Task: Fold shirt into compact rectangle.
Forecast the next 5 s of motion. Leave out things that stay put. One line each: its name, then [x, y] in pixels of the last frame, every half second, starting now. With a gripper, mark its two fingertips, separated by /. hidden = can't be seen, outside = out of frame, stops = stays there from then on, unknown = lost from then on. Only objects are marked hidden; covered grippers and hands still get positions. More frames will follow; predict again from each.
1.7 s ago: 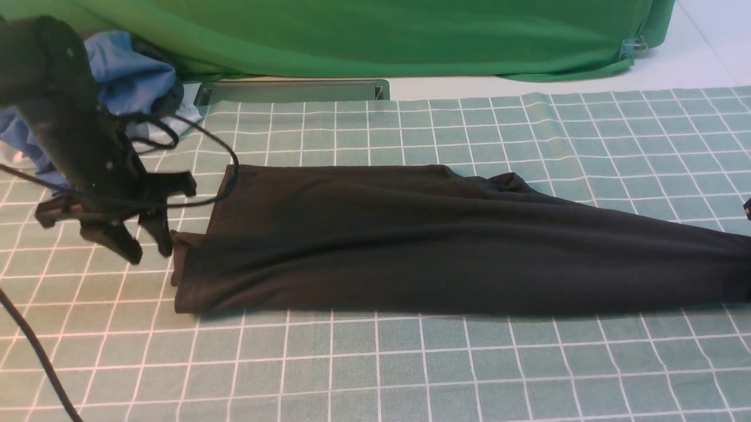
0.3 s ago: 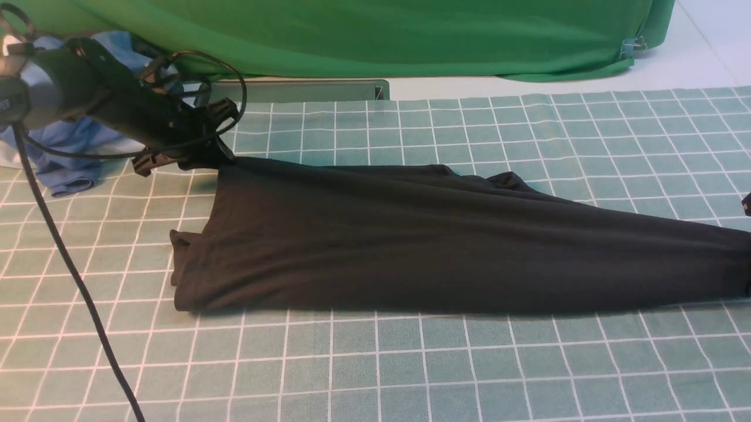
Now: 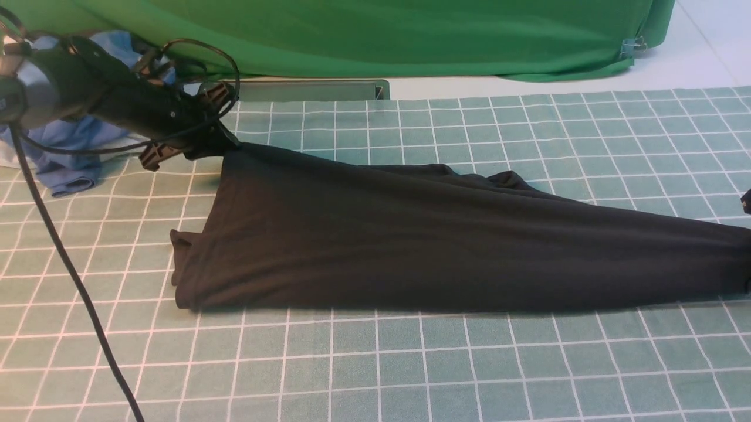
dark shirt: [439, 238] [425, 234] [393, 230] [341, 230] [333, 240] [342, 243] [352, 246] [384, 255] [443, 275] [481, 292] [481, 292]
robot's left gripper: [232, 147]/[234, 145] [146, 60]/[170, 41] [91, 32]/[92, 31] [100, 56]/[101, 55] [100, 65]/[102, 64] [103, 77]/[106, 75] [108, 86]/[111, 84] [108, 87]/[111, 84] [113, 152]/[117, 150] [153, 163]/[161, 158] [153, 147]/[165, 139]
robot's right gripper: outside outside [530, 108]/[538, 111] [254, 145]/[264, 146] [244, 175]/[293, 179] [437, 268]/[488, 256] [432, 288]/[446, 286] [524, 281]/[532, 278] [601, 339]/[609, 336] [636, 325]/[664, 315] [479, 203]/[482, 202]

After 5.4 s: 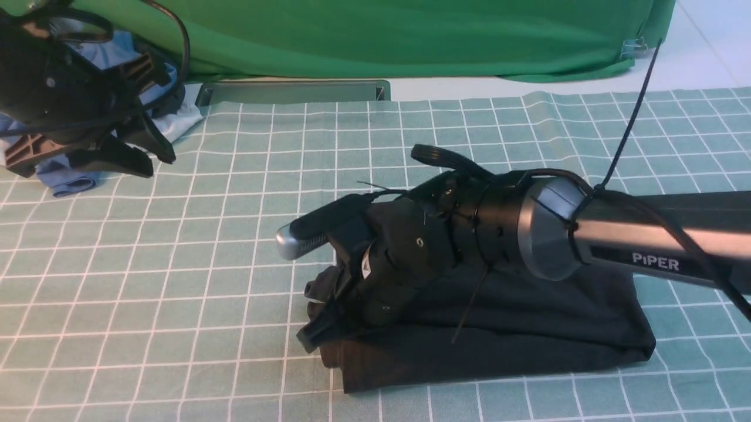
robot's left gripper: [151, 164]/[167, 154] [136, 163]/[155, 153] [138, 161]/[157, 151] [137, 147]/[155, 138] [137, 154]/[155, 145] [134, 154]/[135, 153] [133, 170]/[135, 170] [141, 169]/[142, 168] [133, 188]/[134, 188] [114, 280]/[116, 280] [164, 287]/[166, 287]
robot's right gripper: [342, 330]/[344, 329] [463, 142]/[465, 140] outside outside outside outside outside outside outside stops

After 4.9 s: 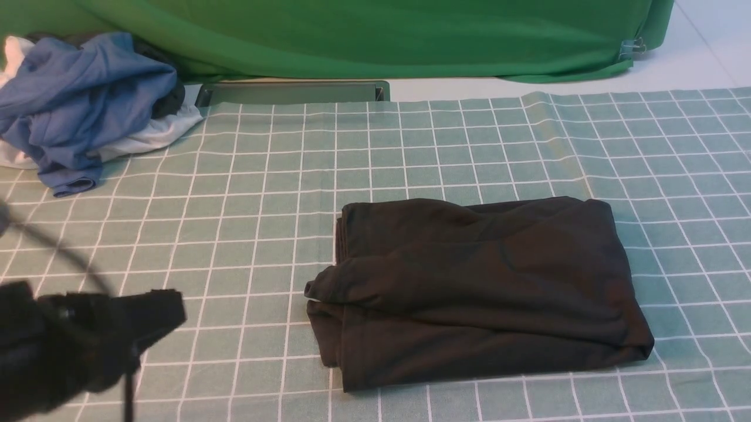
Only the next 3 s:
robot's left gripper: [172, 306]/[173, 306] [71, 286]/[73, 287] outside [18, 359]/[21, 359] [33, 368]/[35, 368] stops

